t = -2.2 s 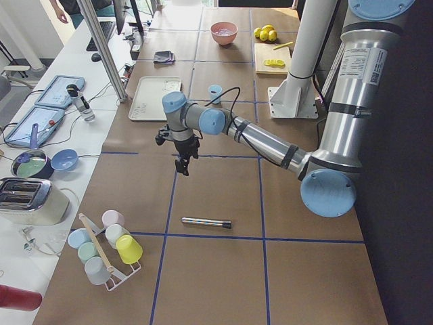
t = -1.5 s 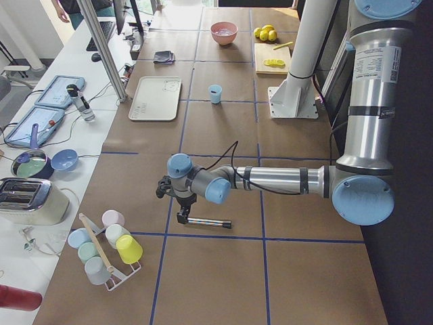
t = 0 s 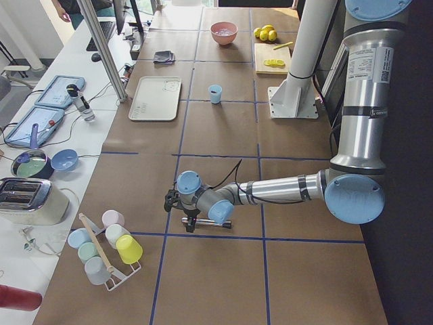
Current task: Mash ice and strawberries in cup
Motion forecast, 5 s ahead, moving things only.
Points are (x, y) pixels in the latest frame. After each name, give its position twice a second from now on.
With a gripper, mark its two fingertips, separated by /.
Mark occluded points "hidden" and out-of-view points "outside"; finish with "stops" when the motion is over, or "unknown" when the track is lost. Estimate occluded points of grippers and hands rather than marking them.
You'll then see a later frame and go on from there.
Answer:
steel muddler with black tip: (206, 222) (204, 216) (201, 210) (196, 193) (180, 140) hidden hidden (212, 68) (212, 63) (213, 71) (214, 80)
robot's left gripper: (193, 228)/(197, 209) (194, 229)/(198, 211) (196, 224)/(198, 217) (185, 198)/(188, 193) (166, 142)/(170, 138) (167, 86)/(172, 83) (187, 66)/(192, 65) (208, 59)/(213, 58) (208, 54)/(213, 53) (208, 63)/(213, 61) (211, 72)/(215, 71)

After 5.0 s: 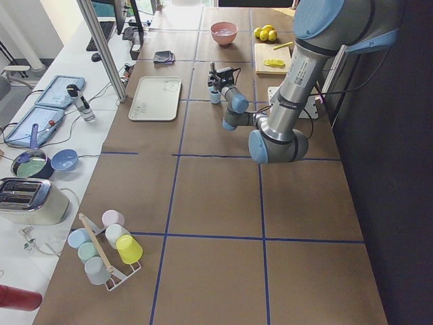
steel muddler with black tip: (214, 81) (213, 69) (212, 58) (203, 69) (195, 82) (192, 112) (190, 143) (194, 169) (201, 192) (200, 211) (200, 215)
robot's left gripper: (211, 72)/(215, 71) (211, 66)/(215, 64) (208, 49)/(213, 47) (201, 55)/(205, 53) (185, 74)/(189, 73) (171, 100)/(175, 98) (171, 141)/(174, 138) (189, 172)/(191, 167) (192, 195)/(193, 190) (190, 215)/(191, 210) (189, 220)/(193, 208)

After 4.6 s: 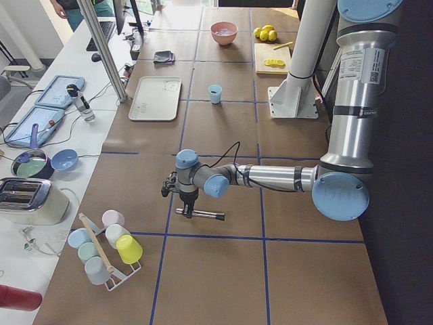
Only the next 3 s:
robot's left gripper: (190, 217)/(191, 212) (189, 220)/(193, 206) (178, 222)/(186, 204) (179, 242)/(187, 218) (186, 238)/(192, 212) (188, 239)/(195, 214) (197, 244)/(203, 218)

